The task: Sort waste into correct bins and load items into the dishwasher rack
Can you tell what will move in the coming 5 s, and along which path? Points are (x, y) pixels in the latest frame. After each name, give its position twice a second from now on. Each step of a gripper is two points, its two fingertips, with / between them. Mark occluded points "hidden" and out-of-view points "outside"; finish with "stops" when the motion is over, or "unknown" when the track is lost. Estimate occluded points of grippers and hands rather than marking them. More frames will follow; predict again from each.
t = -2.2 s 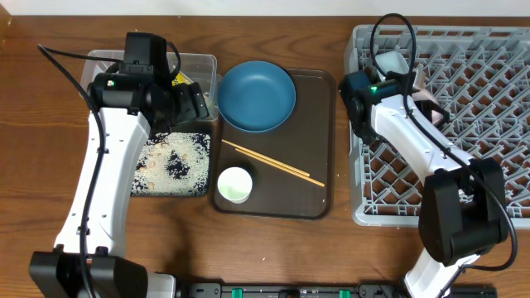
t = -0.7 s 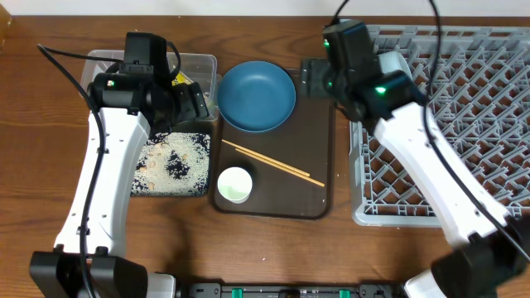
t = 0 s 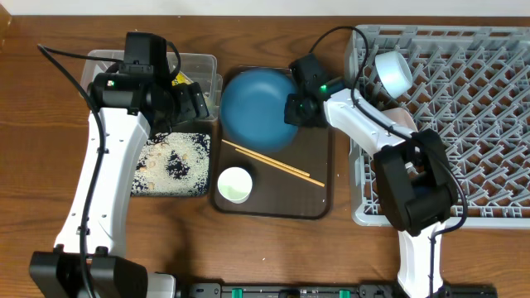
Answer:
dark blue plate: (259, 109) (312, 69) (354, 36) hidden hidden hidden (480, 72) hidden (431, 108) stops
wooden chopstick: (280, 167) (280, 178) (280, 187) stops
robot's right gripper: (297, 118)/(297, 118) (323, 103)/(323, 103) (470, 46)/(470, 46) outside (527, 62)/(527, 62) (502, 58)/(502, 58) (493, 65)/(494, 64) (451, 68)/(490, 61) (444, 38)/(503, 39) (378, 61)/(424, 59) (309, 102)/(340, 96)

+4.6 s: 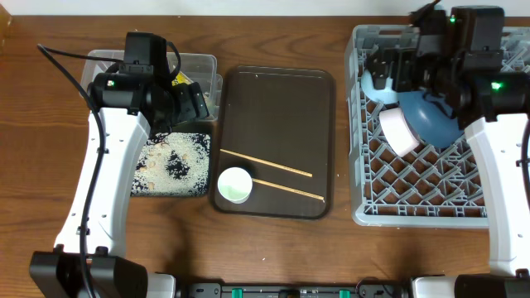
wooden chopstick: (266, 162) (266, 162) (266, 162) (266, 162) (266, 161) (280, 147) (344, 85) hidden hidden hidden hidden
robot's right gripper: (364, 64)/(407, 61) (296, 110)/(325, 105) (281, 133)/(307, 129) (280, 161)/(295, 150) (289, 171)/(299, 162) (297, 166)/(297, 166) (342, 109)/(342, 109) (374, 127)/(374, 127) (364, 138)/(381, 138) (314, 134)/(331, 126) (292, 190)/(302, 181)

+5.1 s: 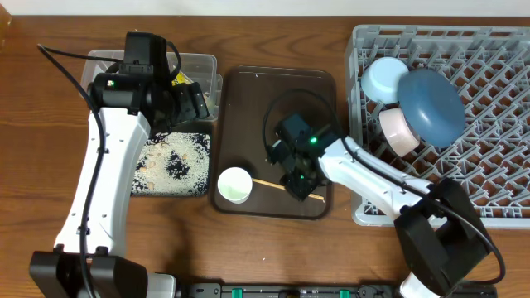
wooden chopstick: (280, 187) (280, 185) (285, 168) (317, 129) (365, 116) (369, 140) (370, 154) stops
white cup: (234, 185) (234, 185) (234, 185) (234, 185) (234, 185) (234, 185) (234, 185) (234, 185) (233, 184) (229, 181) (248, 158)
robot's left gripper: (165, 119)/(202, 107) (165, 119)/(202, 107) (165, 119)/(202, 107) (165, 119)/(202, 107) (165, 119)/(203, 107) (165, 119)/(202, 107) (165, 121)/(202, 109) (190, 155)/(226, 151) (200, 183)/(227, 178) (212, 187)/(217, 185) (240, 167)/(241, 167)
robot's right gripper: (292, 193)/(301, 184) (293, 196)/(299, 188) (297, 190)/(297, 190) (323, 132)/(323, 132) (373, 135)/(373, 135) (359, 152)/(384, 150) (355, 129)/(387, 127) (351, 122)/(387, 119) (351, 122)/(388, 119) (351, 121)/(388, 119) (318, 121)/(351, 117)

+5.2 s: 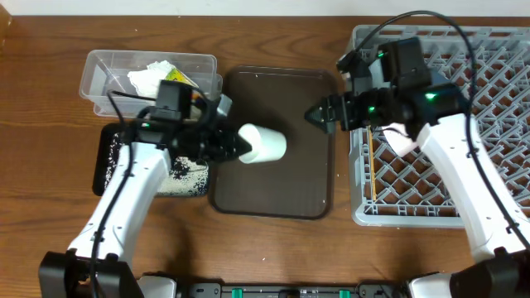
white cup: (262, 143) (272, 127) (271, 128) (270, 128) (292, 130) (352, 137) (402, 149) (410, 175) (397, 182) (390, 191) (383, 195)
robot's left gripper: (251, 146)/(252, 146) (264, 128)/(264, 128) (265, 130)/(265, 130) (264, 130)/(264, 130) (264, 130)/(265, 129) (256, 125)/(263, 123) (217, 137)/(233, 132) (207, 138)/(224, 133) (207, 140)/(224, 135) (207, 141)/(224, 136) (201, 142)/(230, 134)
robot's right gripper: (307, 115)/(334, 108) (305, 119)/(313, 101) (286, 130)/(289, 108) (271, 136)/(271, 121) (278, 129)/(278, 115) (344, 109)/(357, 109) (405, 154)/(430, 158) (398, 174)/(422, 179) (389, 176)/(412, 181) (382, 182)/(412, 188) (386, 161)/(420, 168)

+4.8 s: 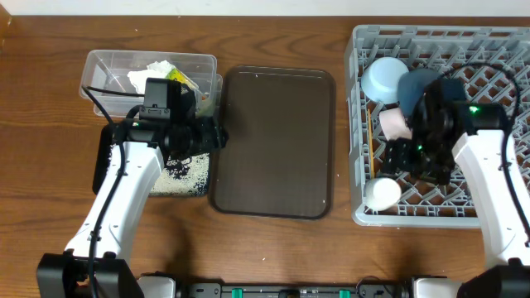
robot's left gripper: (203, 142)/(228, 135) (201, 143)/(231, 134) (199, 143)/(232, 133) (199, 143)/(232, 133) (199, 143)/(232, 133) (199, 143)/(232, 133) (199, 143)/(232, 133) (199, 143)/(232, 133) (199, 143)/(232, 133) (198, 143)/(232, 133) (173, 119)/(214, 120)
robot's right gripper: (383, 168)/(416, 176) (390, 134)/(429, 138) (376, 134)/(427, 132) (380, 86)/(435, 75) (383, 140)/(434, 130) (376, 171)/(422, 161) (372, 175)/(416, 165) stops

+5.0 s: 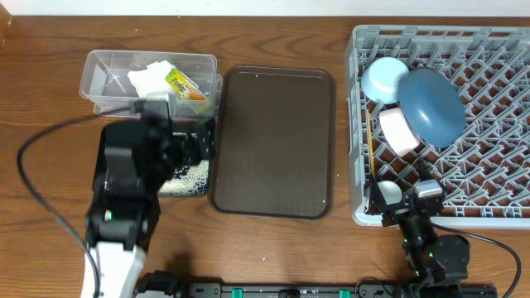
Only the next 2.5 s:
robot's left gripper: (173, 119)/(214, 120) (160, 162)/(200, 164) (162, 170)/(201, 173) stops

